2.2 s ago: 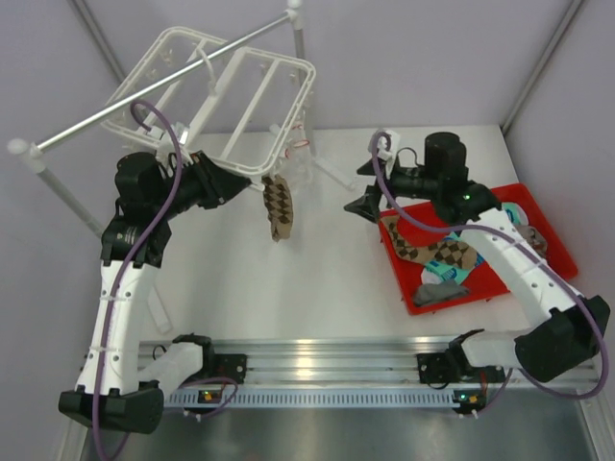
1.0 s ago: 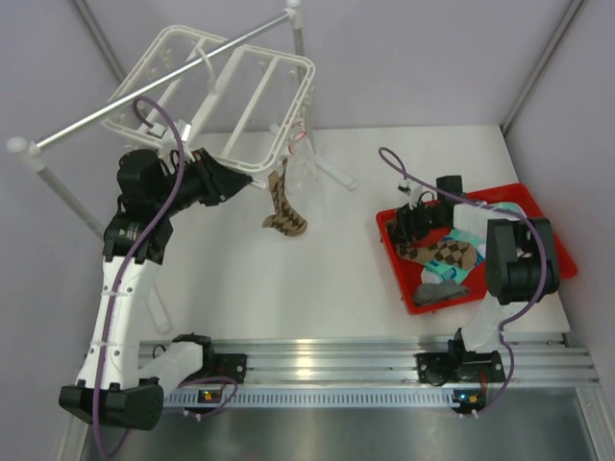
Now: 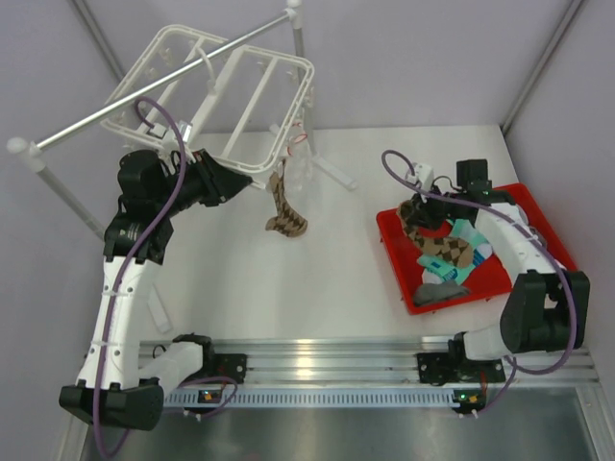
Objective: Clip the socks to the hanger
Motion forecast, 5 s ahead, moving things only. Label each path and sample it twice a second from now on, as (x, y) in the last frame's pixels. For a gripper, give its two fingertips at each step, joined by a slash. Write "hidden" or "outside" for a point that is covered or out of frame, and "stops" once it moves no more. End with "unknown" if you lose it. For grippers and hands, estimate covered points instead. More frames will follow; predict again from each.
white clip hanger: (209, 100) (209, 101) (210, 101) (209, 102) (206, 103) (205, 103) (209, 100) (209, 100) (199, 103) (203, 107) (202, 113)
brown argyle sock: (433, 240) (337, 243) (290, 244) (287, 235) (286, 234) (286, 232) (285, 231) (285, 227) (289, 213) (312, 196) (318, 186)
brown argyle sock: (285, 206) (280, 206) (280, 210) (282, 212) (281, 213) (285, 214) (291, 215) (286, 211) (284, 197) (304, 181) (314, 173)
white socks with red trim: (298, 161) (297, 163) (297, 163) (296, 161) hidden hidden hidden (296, 154) (288, 143) (285, 131) (274, 118)
robot's left gripper: (246, 179)/(250, 178) (245, 179)/(249, 178) (245, 184)/(249, 185) (247, 189)/(251, 190) (247, 190)/(252, 191) (248, 191)/(253, 192) (249, 192)/(253, 193) (248, 191)/(253, 192) (240, 193)/(255, 195) (213, 191)/(231, 191) (198, 190)/(214, 187)
robot's right gripper: (406, 221)/(407, 220) (332, 229)/(332, 228) (282, 224)/(282, 223) (274, 224)/(274, 223) (275, 223)/(275, 222) (273, 218)/(273, 217) (272, 215)/(272, 214) (274, 212)/(275, 211) (281, 199)/(281, 198) (308, 175)/(309, 174) (316, 168)/(316, 167)

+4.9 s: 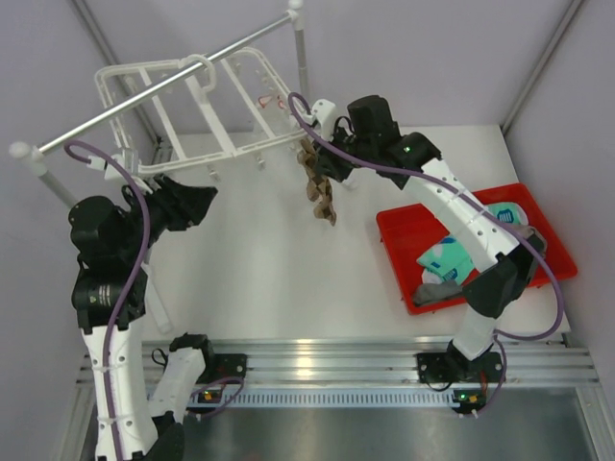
white clip hanger: (202, 113) (200, 107) (195, 104) (197, 104) (197, 103) (197, 105) (192, 110) (184, 116) (184, 115) (187, 115) (194, 114)
brown argyle sock: (320, 186) (306, 186) (272, 202) (279, 208) (279, 209) (279, 203) (283, 205) (269, 217) (274, 216) stops
brown argyle sock: (313, 171) (322, 191) (292, 185) (302, 195) (302, 194) (299, 188) (294, 191) (288, 201) (292, 198) (292, 198) (297, 195)
white socks with red trim: (273, 118) (280, 120) (275, 129) (280, 129) (279, 130) (277, 128) (273, 131) (263, 136) (268, 137) (272, 135) (278, 136)
robot's left gripper: (198, 189)/(214, 187) (207, 191)/(223, 190) (212, 183)/(229, 184) (223, 174)/(235, 176) (238, 174)/(238, 174) (235, 177)/(235, 177) (233, 186)/(233, 186) (232, 190)/(232, 190) (224, 191)/(235, 193) (209, 187)/(225, 183) (216, 181)/(231, 178)
robot's right gripper: (316, 168)/(316, 167) (316, 173)/(319, 169) (313, 187)/(320, 177) (295, 215)/(301, 194) (265, 213)/(272, 193) (257, 199)/(268, 174) (250, 201)/(257, 172) (236, 199)/(240, 178) (236, 188)/(237, 185) stops

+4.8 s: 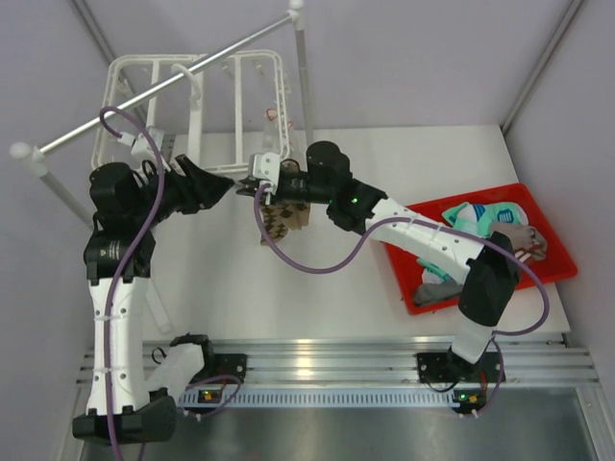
grey sock: (440, 293) (440, 293) (440, 293) (440, 293) (440, 293) (440, 293) (440, 293) (440, 293) (440, 293) (430, 258) (423, 244)
grey sock: (440, 293) (440, 293) (440, 293) (440, 293) (440, 293) (440, 293) (440, 293) (440, 293) (440, 293) (442, 261) (441, 253)
robot's left gripper: (215, 183)/(231, 180) (221, 180)/(234, 178) (226, 179)/(231, 178) (225, 175)/(228, 174) (225, 175)/(228, 175) stops
robot's right gripper: (237, 188)/(237, 186) (238, 186)/(238, 184) (237, 187)/(238, 184) (240, 209)/(243, 177) (318, 225)/(325, 185) (445, 246)/(454, 218) (457, 264)/(451, 240) (443, 281)/(433, 260) (433, 301)/(424, 286) (426, 249)/(426, 248) (429, 244)/(429, 243)

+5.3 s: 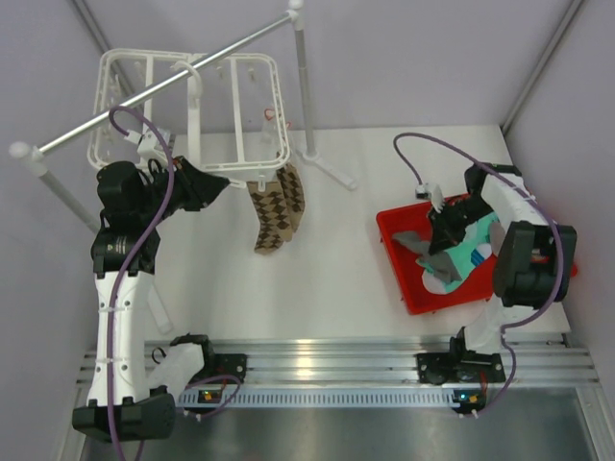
grey sock: (422, 250) (432, 228) (435, 228) (436, 233) (436, 235) (436, 237) (436, 239) (435, 241) (432, 242) (424, 244) (420, 243)
grey sock: (440, 262) (438, 239) (438, 238) (437, 241) (437, 242) stops
robot's right gripper: (430, 252)/(431, 251) (441, 215)/(441, 215) (440, 240)/(444, 243) (467, 236)/(474, 220) (435, 266)/(430, 249) (432, 254)/(428, 245) (433, 248)/(429, 237) (429, 253)/(425, 245) (428, 243)/(427, 242) (422, 231)/(422, 230) (397, 246)/(397, 238)

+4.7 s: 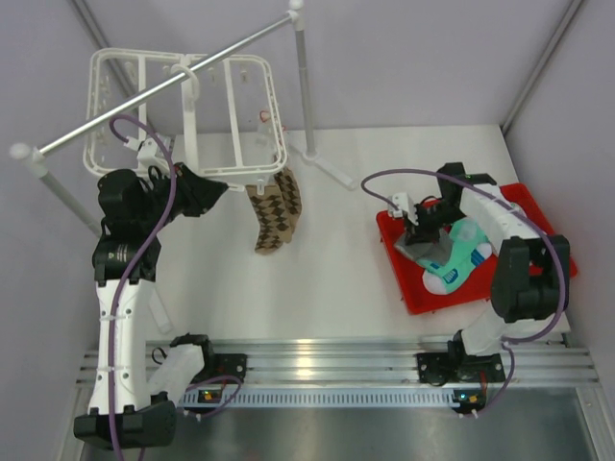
grey sock: (420, 245) (425, 242) (431, 241) (432, 232) (421, 217) (366, 217) (298, 235) (270, 222) (267, 216) (268, 212) (272, 208)
robot's right gripper: (406, 243)/(406, 243) (402, 254)/(398, 237) (405, 248)/(404, 244) (421, 227)/(421, 226) (438, 185)/(438, 184) (389, 179)/(389, 177) (283, 221)/(283, 220) (252, 200)/(253, 199) (249, 192)/(250, 191) (245, 191)/(246, 189) (252, 188)/(252, 186)

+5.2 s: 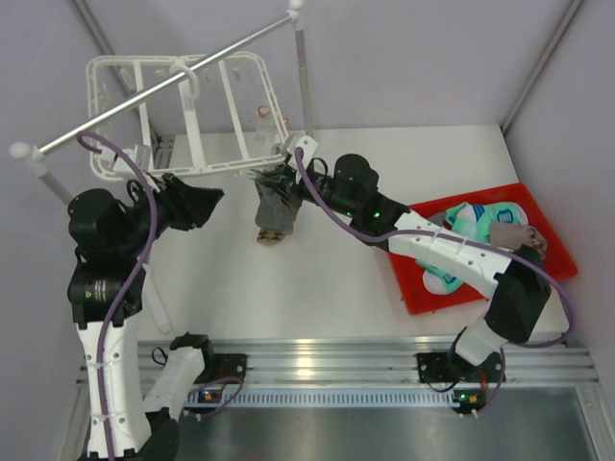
brown argyle sock: (274, 209) (279, 204) (274, 212) (282, 200) (281, 202) (279, 206) (278, 208) (277, 210) (284, 200) (283, 197) (274, 204)
brown argyle sock: (290, 191) (296, 182) (296, 183) (297, 186) (297, 184) (293, 187) (289, 188) (286, 185) (287, 170) (292, 172) (293, 182)
grey sock: (274, 206) (284, 200) (285, 202) (264, 202) (260, 208) (246, 214) (233, 214) (226, 211) (247, 201) (246, 201) (238, 206)
white socks with red trim: (270, 132) (263, 126) (267, 128) (264, 122) (258, 121) (261, 126) (266, 128) (271, 127) (254, 120) (255, 116) (265, 126)
robot's left gripper: (205, 188)/(220, 189) (183, 196)/(201, 196) (190, 189)/(207, 188) (201, 183)/(201, 183) (209, 186)/(209, 186) (210, 186)/(210, 186) (207, 182)/(207, 182) (189, 171)/(203, 171) (145, 169)/(168, 162) (116, 176)/(145, 163) (149, 182)/(166, 174)
robot's right gripper: (261, 177)/(262, 176) (272, 169)/(273, 168) (270, 175)/(270, 173) (269, 182)/(273, 174) (242, 207)/(246, 188) (216, 211)/(223, 190) (203, 223)/(213, 200) (237, 190)/(252, 173) (263, 163)/(280, 148) (269, 164)/(285, 149) (269, 178)/(280, 159)

